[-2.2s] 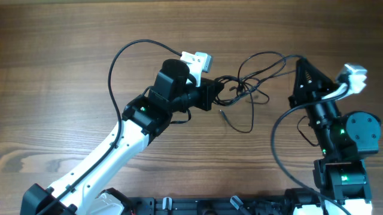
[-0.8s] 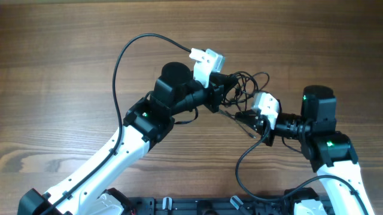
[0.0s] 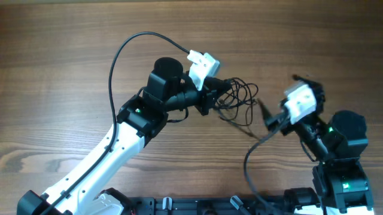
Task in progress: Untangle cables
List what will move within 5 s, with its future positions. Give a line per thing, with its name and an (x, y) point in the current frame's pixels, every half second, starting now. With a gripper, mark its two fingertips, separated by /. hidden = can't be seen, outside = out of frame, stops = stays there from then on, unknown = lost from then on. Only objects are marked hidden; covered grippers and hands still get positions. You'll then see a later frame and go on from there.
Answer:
tangled black cable bundle: (237, 99) (242, 106) (243, 104) (244, 101) (245, 98) (245, 94) (245, 90) (248, 92) (247, 102) (243, 102) (231, 95)
single thin black cable: (239, 105) (246, 111) (247, 108) (248, 106) (248, 103) (247, 101) (246, 99) (246, 100) (244, 108) (241, 108) (231, 103)
robot's left gripper: (229, 84)/(229, 84) (238, 91)/(238, 91) (236, 90)/(236, 90) (235, 87)/(235, 87) (242, 97)/(242, 97) (248, 112)/(248, 112) (233, 85)/(233, 85) (245, 90)/(245, 90) (240, 95)/(240, 95) (242, 98)/(242, 98) (202, 76)/(202, 76)
robot's right gripper: (261, 96)/(295, 76) (251, 104)/(251, 104) (248, 105)/(267, 79) (255, 94)/(255, 94) (293, 63)/(293, 63) (333, 89)/(333, 90) (322, 85)/(334, 111) (251, 108)/(279, 90) (253, 111)/(266, 97) (257, 105)/(258, 105) (262, 85)/(262, 84)

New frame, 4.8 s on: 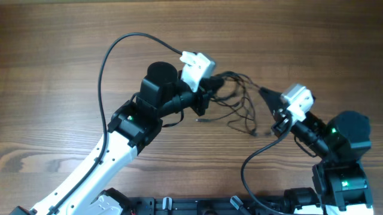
tangled black cable bundle: (236, 97) (220, 89) (238, 115) (249, 103) (250, 94) (245, 94) (235, 98) (228, 95) (223, 95) (224, 97) (191, 91)
single thin black cable: (236, 106) (221, 98) (239, 123) (248, 109) (248, 102) (242, 102) (232, 105) (229, 100) (225, 99) (226, 99) (198, 98)
robot's left gripper: (224, 81)/(224, 81) (198, 71)/(198, 71) (231, 108)/(231, 108) (229, 85)/(241, 114) (216, 80)/(234, 93) (220, 81)/(246, 86) (191, 82)/(221, 80) (212, 72)/(212, 72) (210, 69)/(210, 70) (219, 68)/(219, 68) (163, 74)/(163, 74)
robot's right gripper: (261, 90)/(261, 89) (263, 90)/(298, 77) (238, 125)/(257, 91) (257, 92)/(258, 91) (266, 77)/(267, 77) (260, 84)/(260, 83) (256, 85)/(257, 85) (255, 91)/(257, 88) (246, 102)/(266, 85) (241, 112)/(245, 104) (277, 76)/(278, 76)

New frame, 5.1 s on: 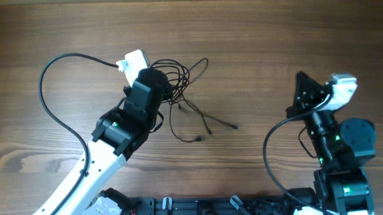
tangled black cable bundle: (179, 88) (215, 99) (218, 105) (219, 98) (221, 93) (227, 106) (239, 103) (246, 101) (240, 107) (198, 109) (191, 107)
single thin black cable: (188, 97) (218, 105) (218, 107) (222, 95) (226, 84) (231, 96) (243, 92) (245, 88) (235, 95) (197, 107) (200, 98)
robot's left gripper: (154, 72)/(154, 72) (205, 71)/(205, 71) (203, 78)/(203, 78) (196, 66)/(196, 66) (218, 63)/(218, 63) (239, 82)/(239, 82) (221, 73)/(234, 88) (212, 80)/(228, 98) (233, 97)/(233, 97) (193, 62)/(194, 62) (200, 55)/(200, 55)
robot's right gripper: (298, 73)/(299, 73) (245, 115)/(268, 87) (249, 95)/(250, 94) (258, 92)/(275, 83) (238, 122)/(251, 93) (241, 105)/(264, 77) (270, 70)/(270, 70) (262, 73)/(263, 72) (263, 71)/(263, 71) (268, 85)/(300, 84) (230, 96)/(247, 85)

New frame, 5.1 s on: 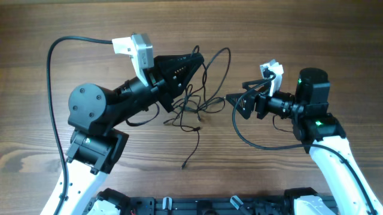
tangled black cable bundle: (193, 106) (189, 118) (190, 116) (184, 120) (188, 120) (193, 117) (196, 119) (181, 121) (178, 122) (219, 110) (260, 98)
single thin black cable: (203, 96) (196, 103) (198, 110) (181, 129) (182, 130) (188, 122) (194, 107) (178, 99) (172, 96) (168, 83) (163, 70)
robot's left gripper: (202, 57)/(202, 57) (204, 56)/(204, 56) (206, 58)/(206, 58) (154, 99)/(182, 90) (168, 106)/(191, 102) (214, 72)/(214, 72) (214, 65)/(214, 65) (183, 32)/(183, 32) (175, 18)/(175, 18) (170, 12)/(170, 12) (88, 18)/(88, 18)
robot's right gripper: (228, 96)/(243, 84) (206, 105)/(216, 90) (213, 111)/(208, 86) (224, 84)/(236, 84) (225, 85)/(239, 85) (226, 87)/(240, 80) (228, 92)/(242, 77) (205, 116)/(217, 98) (168, 134)/(176, 121) (218, 94)/(218, 94) (311, 73)/(311, 73)

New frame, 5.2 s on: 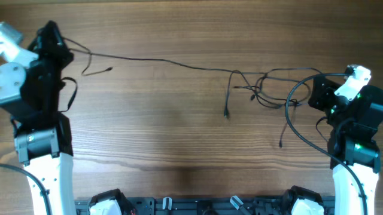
tangled black cable bundle: (276, 93) (212, 97) (211, 97) (211, 97) (211, 97) (211, 97) (211, 97) (218, 98) (242, 103) (247, 105) (245, 107)
single thin black cable: (162, 64) (117, 76) (148, 67) (182, 60) (196, 62) (200, 64) (201, 71) (217, 76) (279, 65) (288, 50) (289, 49)
robot's left gripper: (56, 22)/(56, 22) (65, 20)/(65, 20) outside (182, 10)/(182, 10) (215, 21)/(215, 21) (215, 21)/(215, 21) (219, 22)/(219, 22) (155, 56)/(171, 43) (195, 91)/(215, 82) (192, 100)/(215, 90) (189, 101)/(215, 90)
robot's right gripper: (317, 77)/(319, 78) (277, 84)/(299, 82) (215, 112)/(226, 82) (177, 119)/(182, 86) (178, 110)/(188, 81) (183, 95)/(200, 69) (188, 88)/(188, 88) (243, 62)/(243, 62) outside outside outside

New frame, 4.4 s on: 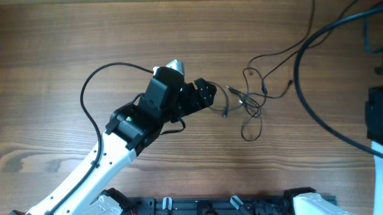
tangled black cable bundle: (247, 105) (246, 107) (244, 109) (238, 112) (238, 112) (238, 112) (238, 112) (238, 112) (238, 112) (238, 102) (248, 75)
single thin black cable: (287, 51) (289, 49) (290, 48) (299, 36) (371, 149) (368, 143) (366, 147) (363, 151) stops
robot's left gripper: (193, 98)/(215, 89) (189, 101)/(215, 90) (187, 105)/(214, 93) stops
robot's right gripper: outside outside outside outside outside outside outside (352, 60)/(372, 74) (254, 93)/(276, 92) (242, 114)/(242, 114) outside

